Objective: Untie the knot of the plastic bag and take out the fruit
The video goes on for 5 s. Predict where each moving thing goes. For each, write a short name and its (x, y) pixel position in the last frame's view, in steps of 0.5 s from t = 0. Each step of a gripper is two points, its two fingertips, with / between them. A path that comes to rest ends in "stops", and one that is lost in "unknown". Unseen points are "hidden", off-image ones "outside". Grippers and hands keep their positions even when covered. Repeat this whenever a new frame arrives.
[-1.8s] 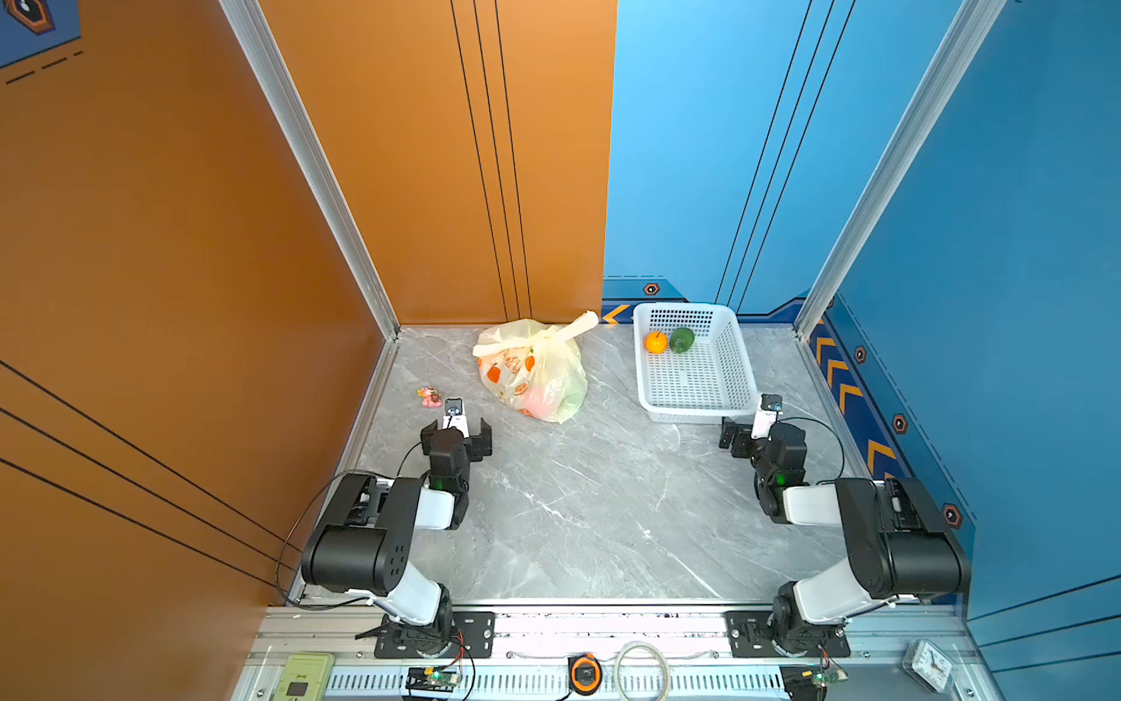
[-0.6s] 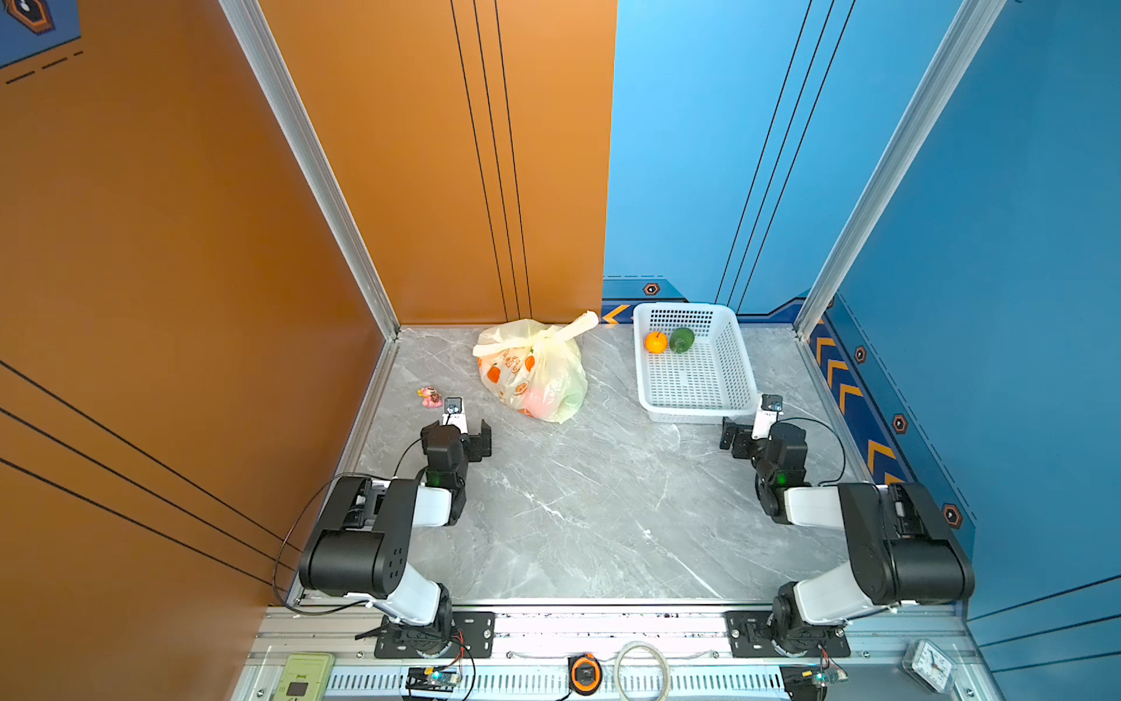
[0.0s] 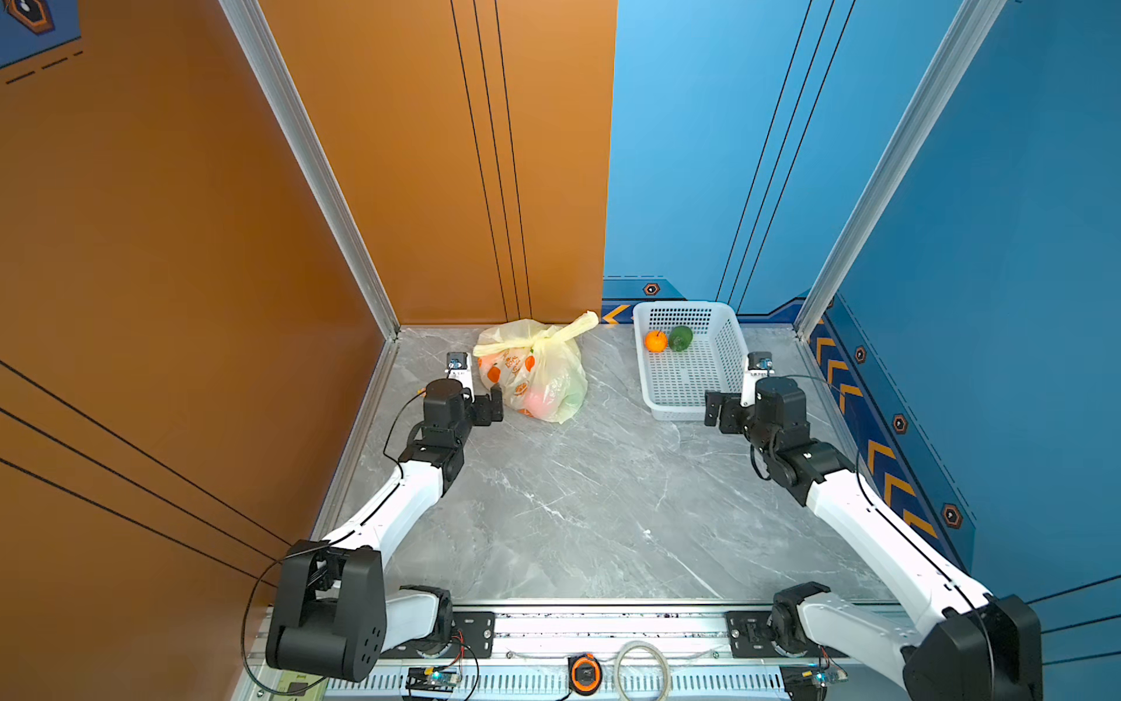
yellow plastic bag: (534, 368) (534, 368) (534, 368) (534, 368) (534, 368) (534, 368) (534, 368) (537, 372) (585, 406) (626, 429) (632, 429)
white plastic basket: (692, 359) (692, 359) (698, 359) (736, 359) (773, 361) stops
orange fruit: (655, 342) (655, 342) hidden hidden hidden hidden hidden hidden (732, 342) (732, 342) hidden
dark green round fruit: (680, 336) hidden hidden hidden hidden hidden hidden hidden (758, 340) (758, 340) hidden
red fruit: (541, 403) (541, 403) hidden hidden hidden (541, 403) (541, 403) (543, 407) (588, 440) (644, 460) (659, 461)
robot's left gripper: (455, 384)/(497, 384) (495, 395)/(534, 393) (508, 404)/(547, 400) (518, 402)/(556, 399) (526, 397)/(564, 395) (526, 354)/(567, 350) (537, 351)/(571, 350) (552, 364)/(557, 363) (606, 404)/(606, 404) (669, 408)/(679, 405) (644, 395)/(670, 391)
robot's right gripper: (707, 394)/(753, 395) (639, 369)/(674, 368) (636, 373)/(649, 373) (677, 371)/(682, 372) (718, 370)/(723, 371) (699, 371)/(725, 371) (699, 346)/(731, 348) (696, 364)/(729, 365) (712, 375)/(747, 379) (744, 392)/(779, 403) (727, 389)/(760, 398)

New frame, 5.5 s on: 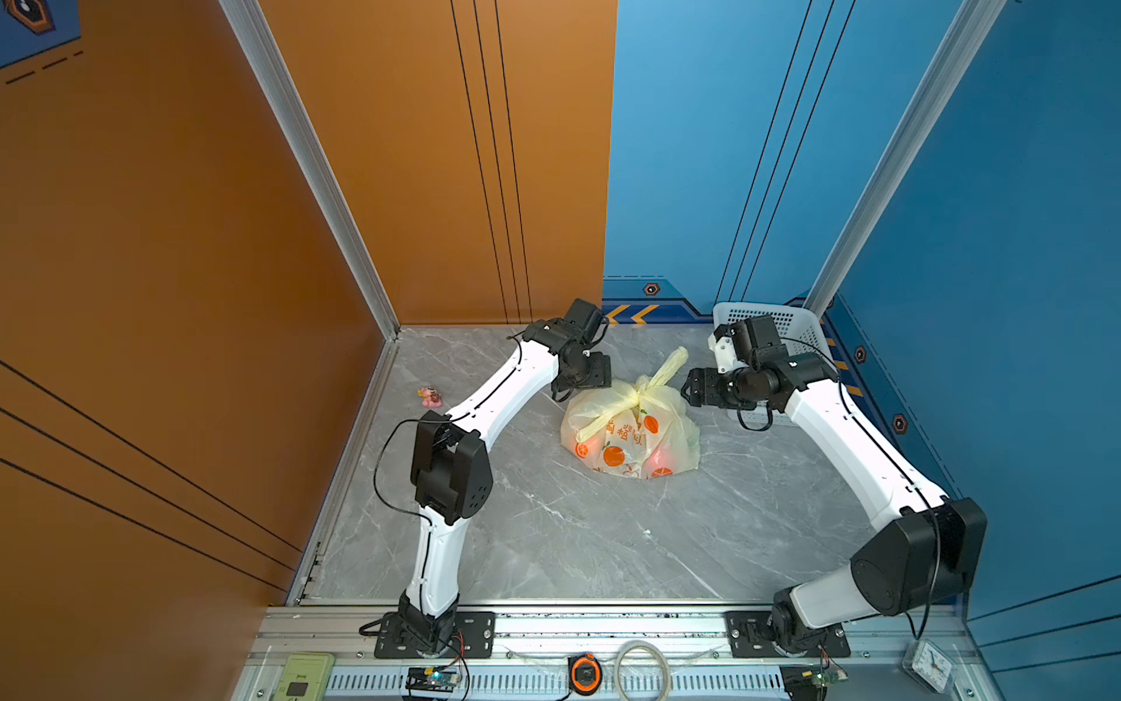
robot's left gripper: (575, 382)/(608, 378) (585, 397)/(616, 389) (592, 401)/(611, 394) (599, 404)/(599, 404) (586, 394)/(609, 386) (594, 381)/(618, 375) (599, 388)/(624, 382) (616, 392)/(616, 392) (608, 385)/(608, 385) (602, 394)/(602, 394) (576, 395)/(576, 395)
robot's right gripper: (683, 392)/(716, 396) (681, 393)/(716, 397) (682, 392)/(717, 396) (679, 393)/(714, 396) (656, 408)/(690, 407) (664, 403)/(699, 403) (668, 396)/(704, 397) (668, 395)/(704, 396) (643, 409)/(675, 405) (640, 406)/(652, 403) (672, 399)/(673, 399)

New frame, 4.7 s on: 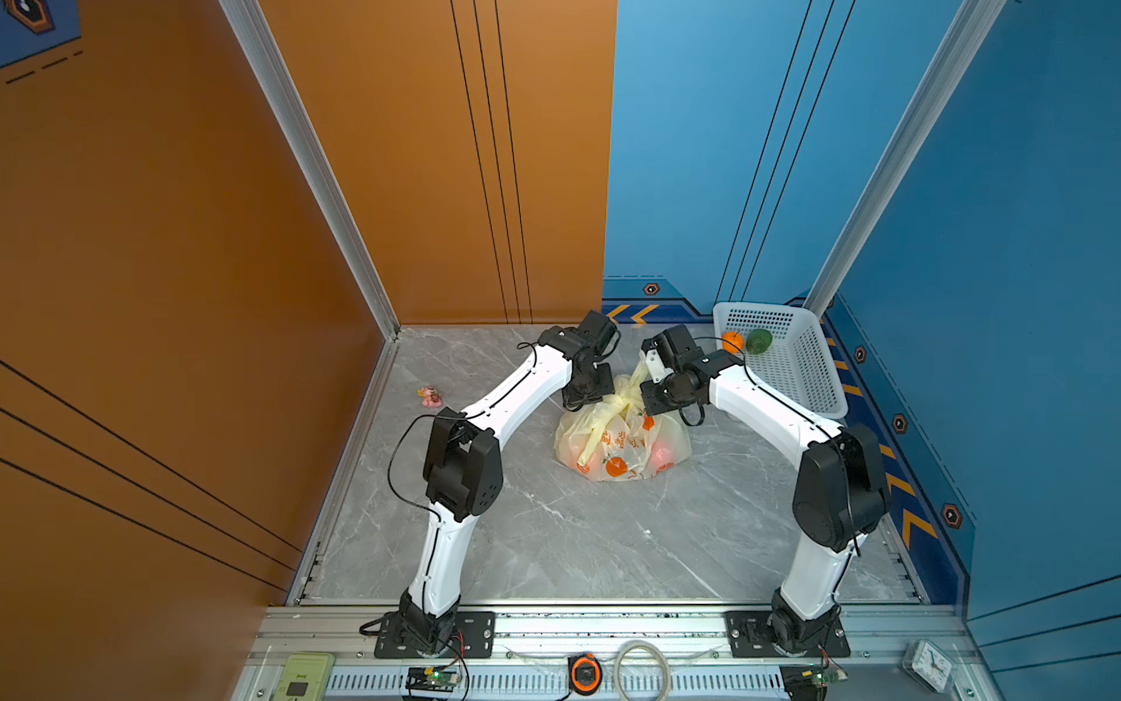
yellow plastic bag: (622, 428) (627, 429) (625, 428) (617, 423) (609, 421) (604, 424) (601, 421) (593, 425) (584, 428) (572, 424) (567, 424)
red fruit: (660, 457) (662, 454) (662, 454) (647, 453) (639, 450) (636, 450) (632, 452) (628, 454) (621, 455) (609, 450) (609, 449)
robot's left gripper: (598, 396)/(598, 396) (555, 402)/(555, 402) (548, 404)/(548, 404) (553, 384)/(553, 384) (550, 384)/(550, 384) (540, 387)/(540, 387) (548, 384)/(548, 384) (529, 387)/(529, 387) (528, 391)/(528, 391) (534, 380)/(534, 380) (511, 381)/(546, 368)
robot's right gripper: (649, 403)/(649, 402) (705, 400)/(706, 400) (708, 399)/(724, 402) (664, 370)/(691, 367) (635, 393)/(661, 387) (633, 414)/(660, 406) (619, 395)/(648, 394) (635, 415)/(664, 412) (647, 427)/(676, 424) (617, 408)/(643, 401) (622, 411)/(648, 405)

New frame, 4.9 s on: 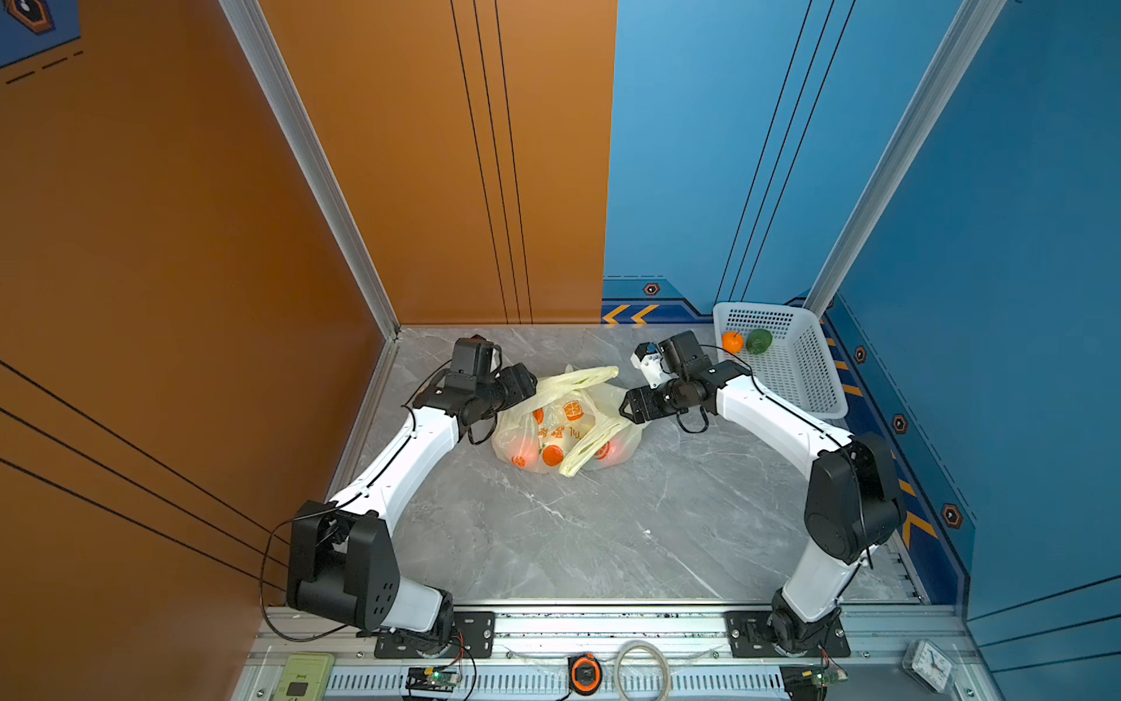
yellow plastic bag: (567, 424) (567, 424) (567, 424) (571, 423) (577, 422) (580, 422) (580, 421) (608, 405) (611, 407) (602, 411) (586, 416)
red fruit: (608, 449) (611, 450) (611, 450) (612, 450) (613, 450) hidden hidden (631, 450) (632, 449) (627, 450) (607, 462)
robot's left gripper: (509, 393)/(536, 378) (553, 372)/(592, 383) (541, 371)/(574, 390) (538, 380)/(539, 380) (547, 380)/(547, 380) (551, 379)/(551, 379) (550, 385)/(551, 386) (520, 397)/(557, 409) (518, 369)/(564, 385) (549, 365)/(588, 385) (532, 355)/(535, 356)
robot's right gripper: (621, 412)/(647, 405) (628, 407)/(655, 402) (630, 406)/(656, 401) (634, 402)/(660, 399) (604, 371)/(629, 365) (574, 381)/(598, 370) (586, 383)/(586, 383) (621, 349)/(621, 349) (610, 359)/(611, 359) (598, 364)/(599, 364) (594, 367)/(595, 367)

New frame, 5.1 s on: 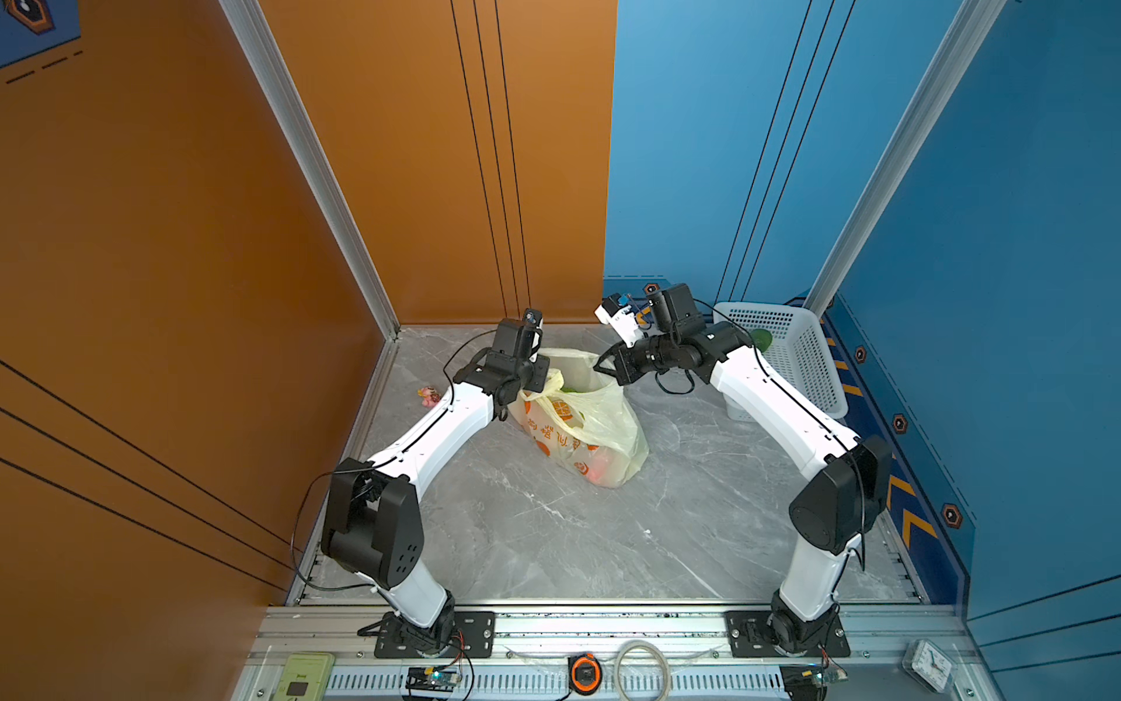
yellow plastic bag: (582, 417) (576, 414) (574, 420) (571, 425) (559, 440) (560, 451) (566, 453) (574, 452) (578, 447) (582, 440) (592, 446)
yellow round fruit: hidden hidden hidden hidden (559, 429) (556, 440) (556, 444) (562, 441) (568, 436) (574, 432) (581, 435)
red fruit: (601, 466) (609, 454) (609, 450) (609, 447) hidden hidden (595, 467) (598, 468) (606, 456) (616, 437) hidden
yellow-green mango: hidden (597, 414) (599, 415) hidden hidden hidden hidden (589, 442) hidden (604, 421) hidden
robot's left gripper: (529, 359)/(530, 359) (520, 392)/(520, 392) (522, 415)/(522, 415) (524, 411)/(524, 411) (517, 402)/(517, 402) (512, 412)/(521, 409) (506, 409)/(521, 404) (519, 408)/(519, 407) (535, 413)/(535, 413) (538, 432)/(538, 432) (539, 434)/(539, 434)
robot's right gripper: (595, 366)/(596, 366) (598, 352)/(619, 345) (577, 376)/(598, 366) (550, 409)/(569, 403) (558, 454)/(579, 442) (595, 500)/(615, 483) (606, 509)/(624, 490) (609, 494)/(635, 473) (570, 443)/(604, 434) (624, 386)/(664, 389) (655, 433)/(700, 432)

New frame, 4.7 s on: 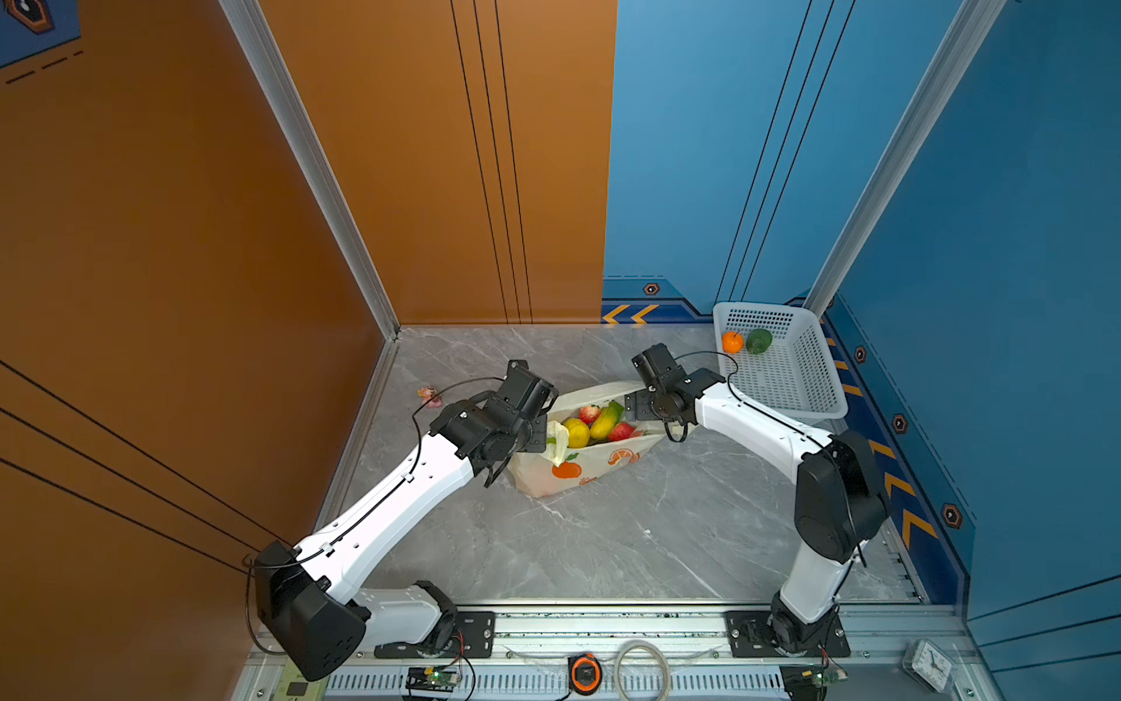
yellow plastic bag: (585, 442) (598, 450) (606, 456) (608, 456) (616, 456) (616, 453) (615, 451) (612, 470) stops
yellow round fruit: (576, 433) (586, 437) (590, 440) (590, 440) (594, 442) (592, 442) (591, 442) (593, 447) stops
red fruit: (620, 433) hidden hidden (636, 459) (637, 454) hidden hidden (639, 466) hidden (636, 471) hidden
yellow-green mango: (606, 421) hidden hidden hidden (622, 436) (622, 435) (622, 433) (623, 446) hidden hidden hidden
robot's left gripper: (528, 428)/(528, 428) (548, 438)/(548, 438) (540, 434)/(563, 433) (551, 445)/(579, 440) (573, 466)/(573, 466) (568, 453)/(568, 453) (559, 444)/(560, 444) (558, 450)/(558, 450) (564, 459)/(564, 459) (564, 468)/(564, 468) (562, 470)/(562, 470)
robot's right gripper: (633, 406)/(674, 406) (644, 456)/(688, 451) (598, 454)/(641, 448) (592, 445)/(634, 443) (600, 419)/(642, 421) (606, 430)/(648, 430) (600, 476)/(643, 465) (611, 533)/(651, 515) (590, 519)/(632, 505) (583, 468)/(624, 467) (632, 486)/(679, 482)

